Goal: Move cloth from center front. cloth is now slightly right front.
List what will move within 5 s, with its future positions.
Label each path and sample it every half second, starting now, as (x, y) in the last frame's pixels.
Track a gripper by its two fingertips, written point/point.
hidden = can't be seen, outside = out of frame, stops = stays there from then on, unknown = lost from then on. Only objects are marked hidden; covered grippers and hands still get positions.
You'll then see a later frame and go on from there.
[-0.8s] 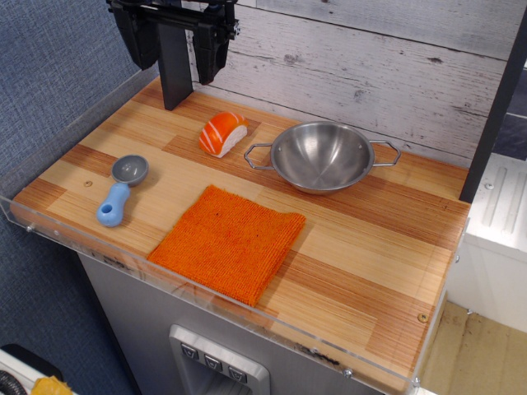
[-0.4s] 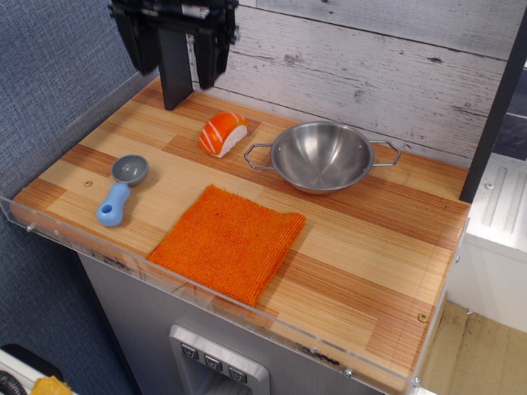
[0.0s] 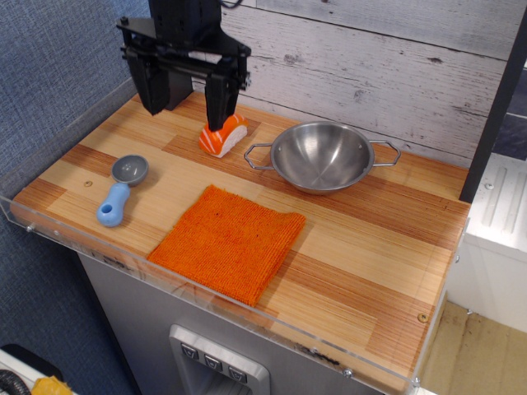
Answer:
orange cloth: (228, 244) (228, 244) (228, 244) (228, 244) (240, 226) (260, 210) (282, 251) (302, 284) (307, 280) (311, 278) (314, 278)
black robot gripper: (155, 114)/(215, 130) (161, 157)/(219, 177) (166, 200)/(224, 223) (190, 241)/(244, 266) (211, 234)/(260, 257) (230, 215)/(279, 239) (244, 259)/(300, 290) (257, 294)/(318, 328) (268, 293)/(330, 316) (272, 263)/(340, 280) (271, 214)/(349, 228)

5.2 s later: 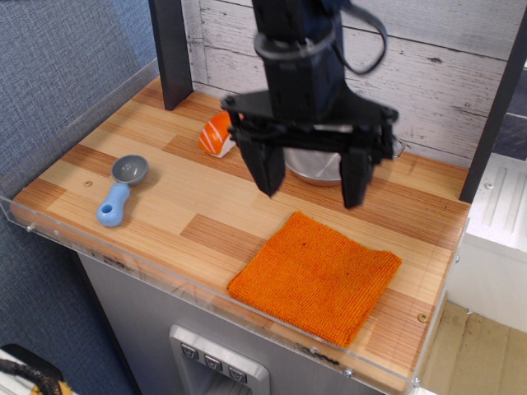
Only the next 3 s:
black robot gripper: (271, 195)/(352, 207) (251, 130)/(330, 142) (247, 78)/(311, 95) (245, 57)/(302, 76) stops

